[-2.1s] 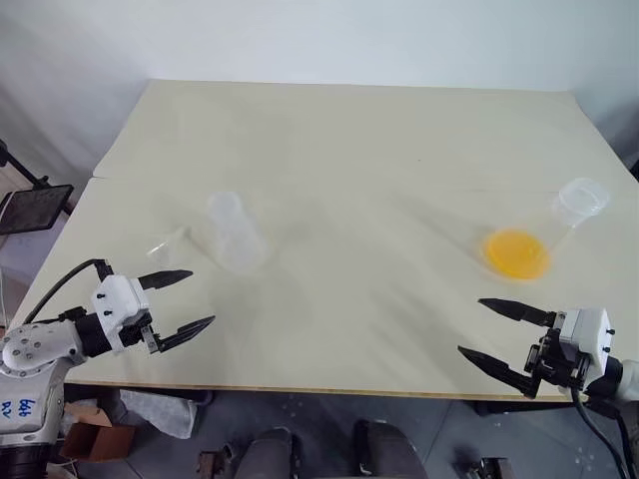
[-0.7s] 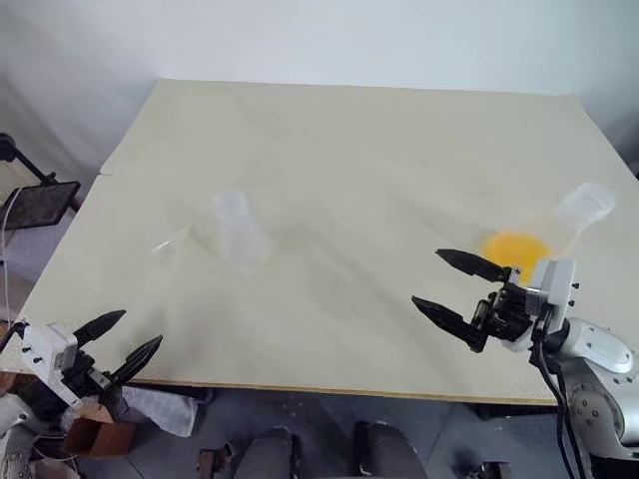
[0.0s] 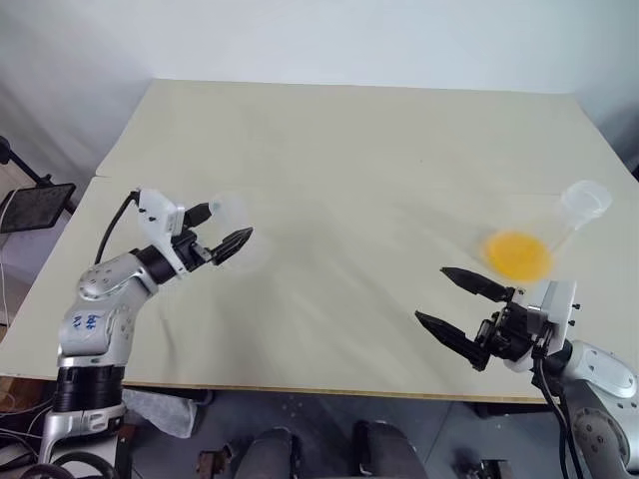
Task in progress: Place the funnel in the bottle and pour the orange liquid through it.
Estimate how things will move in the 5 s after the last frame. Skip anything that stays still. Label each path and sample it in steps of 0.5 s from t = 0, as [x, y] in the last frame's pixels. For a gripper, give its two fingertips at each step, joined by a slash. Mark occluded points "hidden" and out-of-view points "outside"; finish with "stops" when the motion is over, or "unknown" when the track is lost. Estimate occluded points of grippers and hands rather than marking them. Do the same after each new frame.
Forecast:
translucent conical flask: [240, 235] [259, 234] [350, 226] [384, 245] [390, 249] [390, 249] [391, 249] [391, 251] [388, 251] [392, 252] [394, 252]
clear funnel: [168, 244] [169, 243] [178, 238] [173, 240] [172, 241] [172, 241] [172, 241] [171, 241] [168, 241] [179, 233] [234, 202]
left gripper: [224, 204]/[254, 229] [253, 200]/[280, 213] [355, 189]/[379, 213] [396, 207]/[416, 243] [352, 183]/[370, 226] [205, 202]/[235, 234] [82, 296]/[127, 309] [108, 269]/[153, 279] [162, 240]/[195, 247] [184, 237]/[199, 240] [240, 205]/[246, 208]
right gripper: [440, 268]/[414, 311] [453, 277]/[422, 316] [499, 293]/[458, 325] [524, 310]/[473, 336] [511, 291]/[463, 322] [465, 264]/[430, 304] [411, 247]/[389, 297] [415, 257]/[394, 304] [428, 271]/[404, 317] [436, 276]/[410, 322] [458, 283]/[428, 327]

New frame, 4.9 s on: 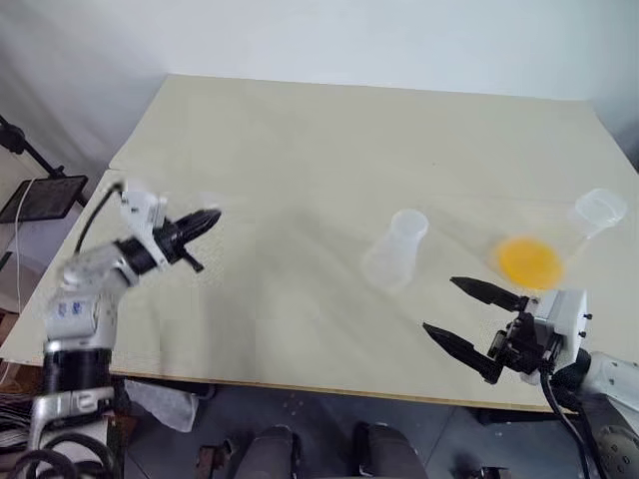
clear funnel: [206, 207] [348, 183] [396, 190] [406, 200] [410, 208] [416, 214] [409, 213] [403, 213] stops
clear plastic bottle: [558, 239] [551, 235] [556, 236] [556, 236] [555, 236] [558, 237] [551, 234] [544, 231] [546, 231] [542, 228] [517, 213]
left gripper: [215, 210]/[222, 212] [342, 189]/[345, 194] [384, 196]/[385, 202] [367, 197]/[368, 213] [324, 197]/[327, 230] [281, 224]/[287, 266] [285, 231]/[297, 274] [289, 229]/[304, 273] [290, 224]/[305, 269] [289, 221]/[304, 268] [288, 219]/[304, 265]
right gripper: [450, 278]/[422, 323] [488, 303]/[451, 340] [502, 307]/[458, 341] [535, 308]/[483, 334] [588, 309]/[527, 322] [637, 325]/[592, 324] [635, 264]/[578, 261] [613, 222]/[557, 219] [604, 208]/[552, 201] [586, 196]/[544, 188] [540, 173]/[500, 180]

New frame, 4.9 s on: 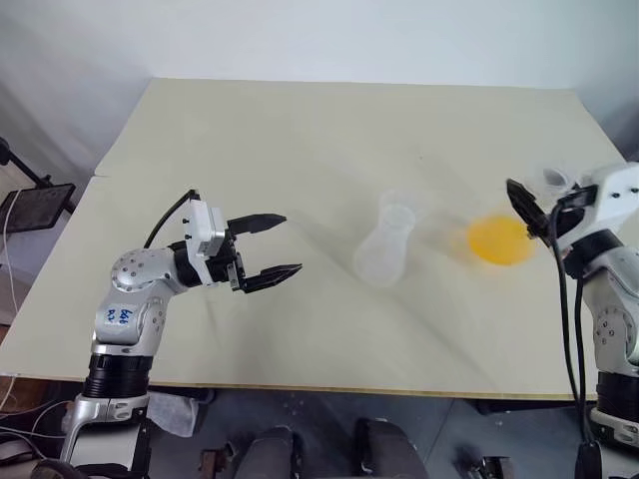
clear plastic bottle: [520, 217] [503, 200] [487, 184] [484, 166] [488, 152] [488, 148] [488, 146] [488, 145] [498, 140] [497, 141] [502, 132]
left gripper: [287, 219]/[303, 264] [294, 219]/[310, 265] [302, 219]/[317, 265] [305, 218]/[320, 264] [308, 214]/[324, 261] [309, 212]/[325, 259] stops
right gripper: [548, 176]/[507, 180] [506, 163]/[472, 183] [465, 150]/[436, 186] [445, 144]/[425, 187] [435, 142]/[425, 184] [426, 146]/[421, 187] [424, 148]/[420, 188] [423, 150]/[420, 188] [430, 146]/[428, 186] [429, 150]/[428, 188] [432, 141]/[430, 181]

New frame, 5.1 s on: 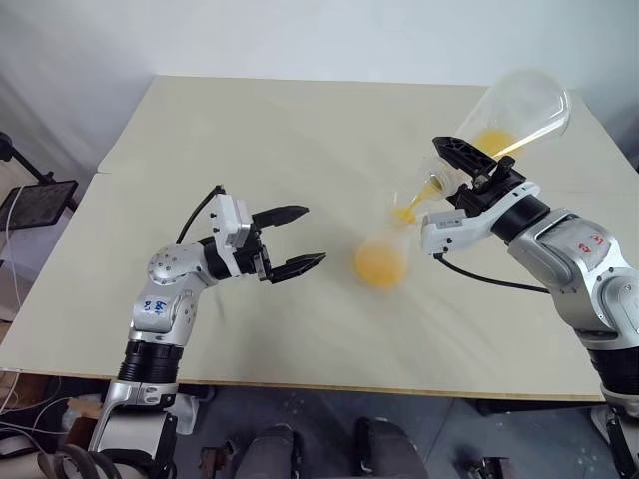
clear plastic bottle: [503, 131] [499, 132] [495, 135] [492, 136] [491, 135] [491, 134] [490, 132] [492, 129] [494, 130] [496, 148] [507, 176]
right gripper: [432, 140]/[430, 180] [429, 142]/[428, 181] [427, 145]/[426, 184] [424, 147]/[423, 186] [423, 147]/[423, 186] [421, 148]/[423, 186] [420, 147]/[423, 185] [420, 146]/[424, 183] [424, 143]/[426, 182] [452, 129]/[436, 168] [503, 127]/[465, 156]

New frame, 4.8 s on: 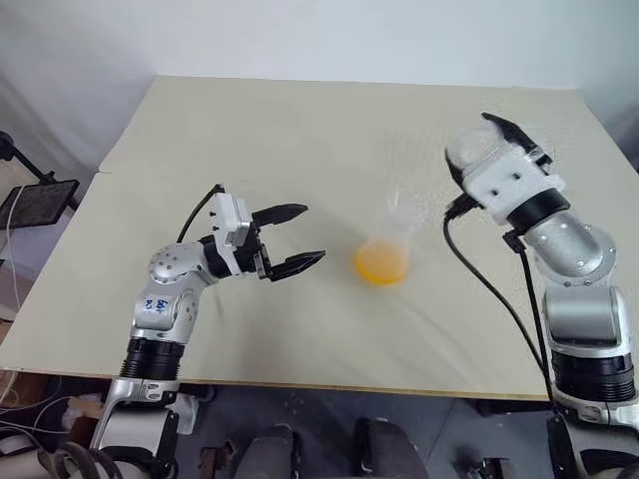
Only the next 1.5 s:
clear plastic bottle: [496, 165] [523, 192] [549, 219] [562, 237]
right gripper: [481, 114]/[445, 150] [535, 147]/[495, 167] [589, 180]/[544, 183] [636, 201]/[579, 198]

